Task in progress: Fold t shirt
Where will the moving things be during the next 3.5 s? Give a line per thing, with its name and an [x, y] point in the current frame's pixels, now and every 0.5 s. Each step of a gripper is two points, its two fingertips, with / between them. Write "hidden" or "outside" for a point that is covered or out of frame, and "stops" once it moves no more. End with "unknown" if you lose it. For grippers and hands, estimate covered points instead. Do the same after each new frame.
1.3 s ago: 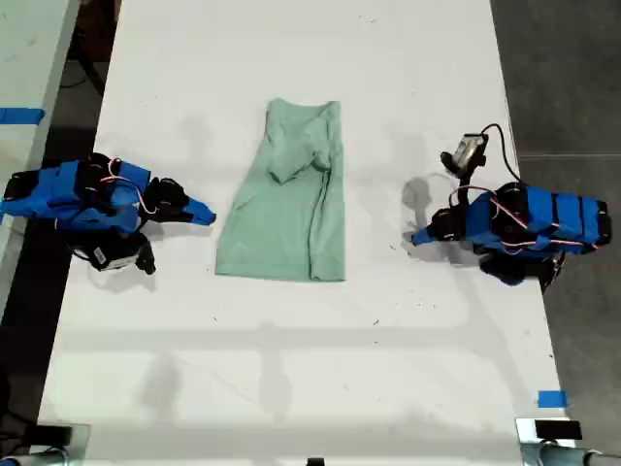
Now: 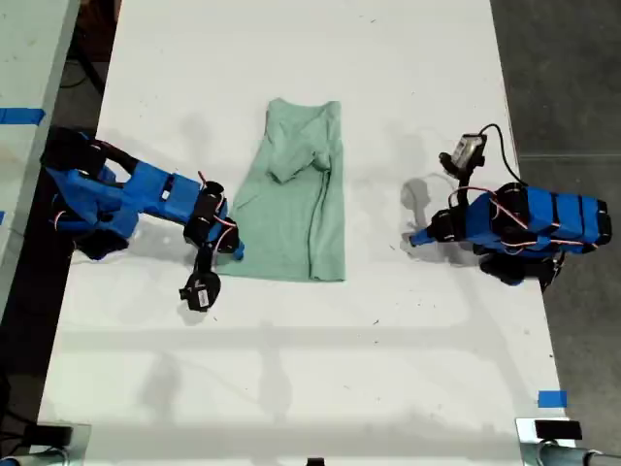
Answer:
robot's left gripper: [211, 252]/[230, 255] [218, 251]/[218, 252] [242, 248]/[242, 248] [280, 262]/[280, 263] [287, 255]/[304, 261] [207, 219]/[210, 217] [208, 228]/[208, 228] [209, 223]/[212, 221]

